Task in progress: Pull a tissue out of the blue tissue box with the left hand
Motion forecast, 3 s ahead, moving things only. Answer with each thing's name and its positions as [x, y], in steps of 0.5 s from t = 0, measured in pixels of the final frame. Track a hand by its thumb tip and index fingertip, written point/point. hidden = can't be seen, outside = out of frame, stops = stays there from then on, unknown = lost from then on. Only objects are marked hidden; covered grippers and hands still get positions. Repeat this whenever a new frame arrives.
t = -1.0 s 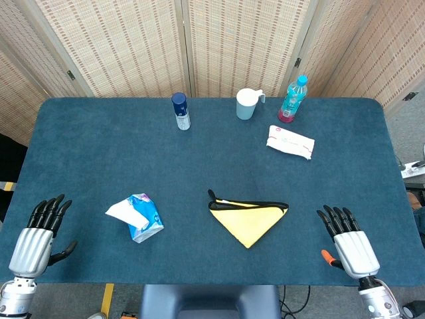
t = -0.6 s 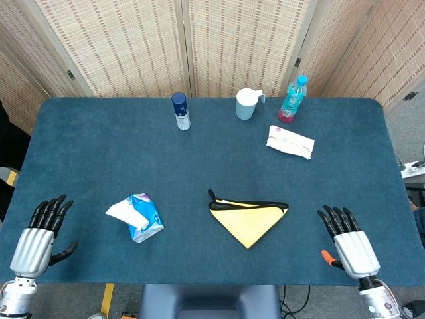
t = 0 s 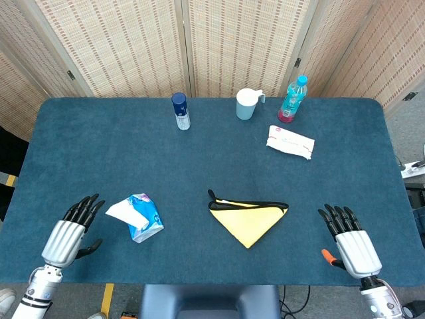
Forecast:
blue tissue pack: [144, 217] [144, 217] [144, 217] [143, 221] [140, 230] stops
white tissue: [127, 213] [127, 213] [130, 215] [129, 220] [124, 215] [104, 206] [89, 215]
left robot hand: [102, 240]/[104, 201] [119, 231]/[126, 197] [125, 223]/[132, 209] [122, 224]/[128, 214] [118, 215]/[125, 205] [94, 206]/[98, 198] [72, 221]/[78, 209]

